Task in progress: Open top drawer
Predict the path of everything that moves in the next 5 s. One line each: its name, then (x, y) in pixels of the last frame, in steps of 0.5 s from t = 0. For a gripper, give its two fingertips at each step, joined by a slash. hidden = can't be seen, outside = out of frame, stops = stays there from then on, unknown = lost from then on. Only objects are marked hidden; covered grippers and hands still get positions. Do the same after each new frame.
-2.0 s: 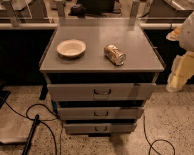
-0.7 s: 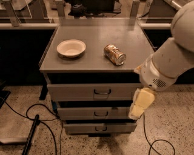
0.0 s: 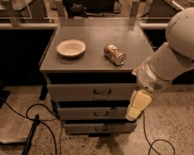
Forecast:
grey top drawer: (102, 90) (102, 90) (102, 90) (102, 90) (102, 90) (102, 90) (102, 90) (102, 90) (102, 92) (102, 94) (102, 94)
robot gripper with yellow fingers: (132, 73)/(129, 119) (124, 77)/(119, 117) (121, 79)/(115, 117) (117, 83)/(110, 118) (115, 83)/(107, 115) (113, 83)/(106, 113) (112, 83)/(105, 111) (111, 83)/(105, 112) (114, 86)/(108, 116) (117, 88)/(110, 120) (118, 89)/(111, 121)

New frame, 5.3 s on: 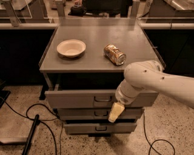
grey top drawer: (102, 95) (102, 95) (102, 97) (102, 100) (102, 100) (102, 101) (102, 105) (103, 108) stops
robot gripper with yellow fingers: (119, 89)/(111, 121) (118, 90)/(112, 122) (121, 93)/(115, 126) (127, 97)/(121, 131) (127, 97)/(122, 131) (130, 100)/(125, 135) (135, 105)/(131, 141) (145, 113)/(144, 154) (149, 118)/(153, 154) (145, 114)/(146, 151) (141, 109)/(139, 146)

